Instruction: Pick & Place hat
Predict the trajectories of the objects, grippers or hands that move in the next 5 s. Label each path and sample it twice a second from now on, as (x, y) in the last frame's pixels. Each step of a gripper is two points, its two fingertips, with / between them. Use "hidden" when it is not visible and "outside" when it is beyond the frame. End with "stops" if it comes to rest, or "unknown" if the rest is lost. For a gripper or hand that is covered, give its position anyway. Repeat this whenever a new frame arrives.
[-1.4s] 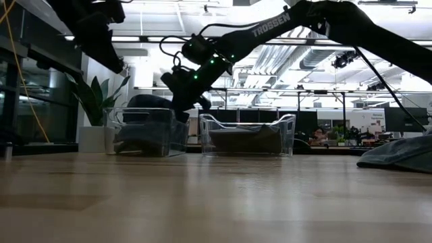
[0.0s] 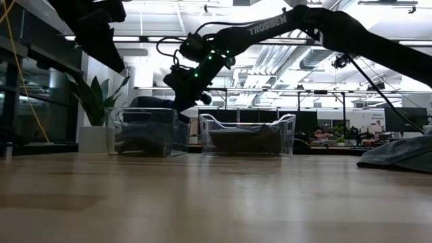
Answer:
robot's left gripper: (121, 72)/(123, 70) (118, 71)/(122, 71) (114, 65)/(119, 66) (108, 67)/(113, 69) (100, 65)/(106, 66) (114, 59)/(122, 59) (123, 66)/(133, 69) (130, 80)/(142, 78) (150, 87)/(158, 84) (155, 84)/(156, 83) (157, 92)/(157, 92)
robot's right gripper: (170, 112)/(170, 112) (171, 89)/(171, 89) (177, 101)/(177, 101) (186, 88)/(186, 88) (158, 64)/(158, 64) (169, 90)/(169, 90) (210, 57)/(210, 57) (237, 43)/(237, 43) (279, 69)/(279, 69) (287, 78)/(287, 78) (279, 76)/(279, 76)

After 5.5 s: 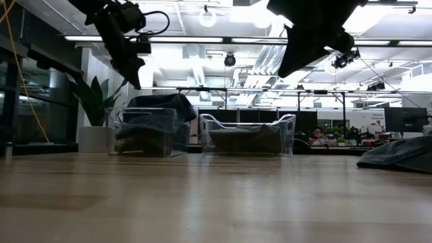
dark blue cap: (159, 115) (159, 117) (159, 119) (159, 123) (158, 126) (153, 126) stops
robot's left gripper: (139, 89)/(139, 89) (143, 107)/(143, 107) (156, 120)/(156, 120) (160, 136)/(160, 136) (158, 148)/(158, 148) (153, 137)/(153, 137) (157, 123)/(157, 123) (168, 95)/(168, 95) (168, 63)/(168, 63) (167, 43)/(167, 43) (175, 28)/(175, 28)
robot's right gripper: (280, 76)/(280, 76) (277, 75)/(277, 75) (277, 75)/(277, 75) (278, 76)/(278, 76) (278, 76)/(278, 76) (278, 76)/(278, 76) (279, 77)/(279, 77) (310, 84)/(310, 84) (373, 87)/(373, 87) outside outside

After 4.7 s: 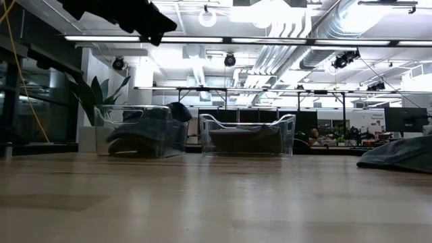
gray baseball cap: (405, 155) (405, 155) (405, 155) (404, 149) (403, 150) (400, 150) (397, 150) stops
robot's left gripper: (175, 26)/(175, 26) (172, 39)/(172, 39) (171, 46)/(171, 46) (170, 48)/(170, 48) (170, 48)/(170, 48) (169, 49)/(169, 49) (170, 47)/(170, 47) (173, 43)/(173, 43) stops

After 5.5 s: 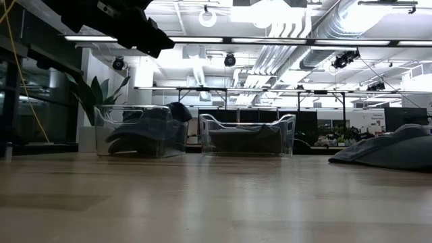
gray baseball cap: (393, 148) (383, 135) (359, 122) (325, 111) (301, 94) (333, 106) (345, 113) (301, 58) (263, 12) (247, 5) (250, 16)
robot's left gripper: (172, 44)/(172, 44) (173, 43)/(173, 43) (181, 41)/(181, 41) (179, 43)/(179, 43) (175, 49)/(175, 49) (173, 51)/(173, 51) (172, 51)/(172, 51) (174, 71)/(174, 71) (181, 62)/(181, 62) (192, 62)/(192, 62) (188, 47)/(188, 47)
robot's right gripper: outside outside (387, 105)/(387, 105) (344, 81)/(344, 81) (336, 51)/(336, 51) (361, 65)/(361, 65) (368, 80)/(368, 80) (339, 29)/(339, 29) outside outside outside

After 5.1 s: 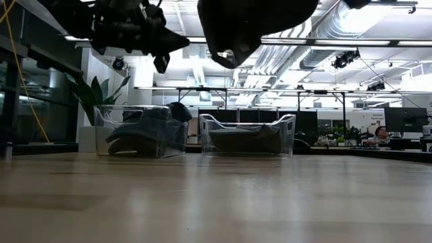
gray baseball cap: (251, 18) (252, 49) (250, 57) (248, 57) (247, 56) (247, 50) (250, 43) (250, 36) (243, 30) (237, 25) (234, 19)
robot's left gripper: (188, 43)/(188, 43) (193, 33)/(189, 18) (204, 43)/(204, 19) (220, 51)/(222, 28) (232, 51)/(235, 28) (234, 35)/(235, 33) (235, 35)/(235, 34) (233, 34)/(233, 33) (230, 42)/(230, 41) (215, 10)/(215, 10) (208, 2)/(208, 2)
robot's right gripper: outside (277, 15)/(277, 15) (272, 34)/(272, 34) (268, 30)/(268, 30) (267, 29)/(267, 28) (268, 29)/(268, 28) (267, 26)/(268, 18) (276, 3)/outside outside (292, 15)/outside (293, 23)/(289, 4)

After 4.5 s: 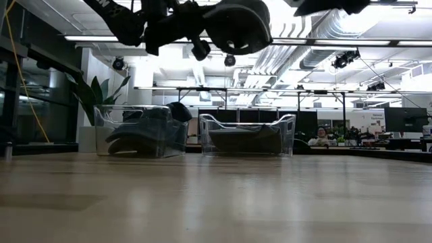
gray baseball cap: (237, 25) (234, 19) (230, 14) (228, 12) (228, 14) (228, 16) (228, 16) (228, 17) (229, 15) (232, 15) (235, 19)
robot's left gripper: (215, 10)/(215, 10) (208, 2)/(208, 2) outside outside outside (188, 2)/(188, 1) (189, 2)/(188, 2) (189, 2)/(188, 2) (189, 2)/(188, 2) (189, 3)/(188, 3) (199, 15)/(198, 15)
robot's right gripper: (292, 15)/outside (293, 23)/(289, 4) outside outside outside/(257, 4) outside/(246, 3) (235, 5)/(236, 21) (237, 9)/(239, 25) (232, 19)/(234, 37) outside/(235, 9) outside

